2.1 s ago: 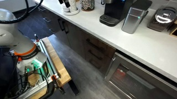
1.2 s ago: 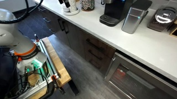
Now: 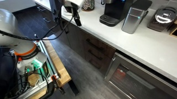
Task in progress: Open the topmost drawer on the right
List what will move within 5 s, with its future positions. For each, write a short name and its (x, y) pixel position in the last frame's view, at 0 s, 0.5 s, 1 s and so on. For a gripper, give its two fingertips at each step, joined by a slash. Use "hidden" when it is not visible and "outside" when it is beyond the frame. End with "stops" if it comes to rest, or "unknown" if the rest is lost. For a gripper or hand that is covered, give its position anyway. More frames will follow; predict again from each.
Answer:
gripper: (80, 26)/(77, 16) (83, 34)/(81, 24) (83, 36)/(81, 26) (84, 40)/(83, 29) (83, 41)/(83, 32) (83, 43)/(84, 35) (83, 43)/(84, 34) (84, 43)/(85, 36) (87, 45)/(89, 38) (90, 45)/(92, 41) (92, 44)/(93, 42)

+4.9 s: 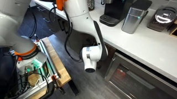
dark wooden drawer with black handle: (97, 45) (97, 45) (97, 45) (96, 46) (96, 46) (94, 48) (94, 48) (93, 49) stops
gripper: (92, 45)/(93, 42) (92, 44)/(93, 43) (92, 45)/(92, 43) (94, 49)/(94, 48) (93, 50)/(93, 49) (90, 53)/(91, 52) (87, 56)/(88, 54) (85, 63)/(87, 58) (87, 66)/(88, 56) (87, 60)/(86, 49) (86, 51)/(83, 40)

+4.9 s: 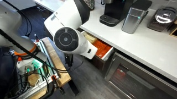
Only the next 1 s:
gripper: (87, 53)/(84, 42) (82, 47)/(78, 36) (80, 42)/(75, 32)

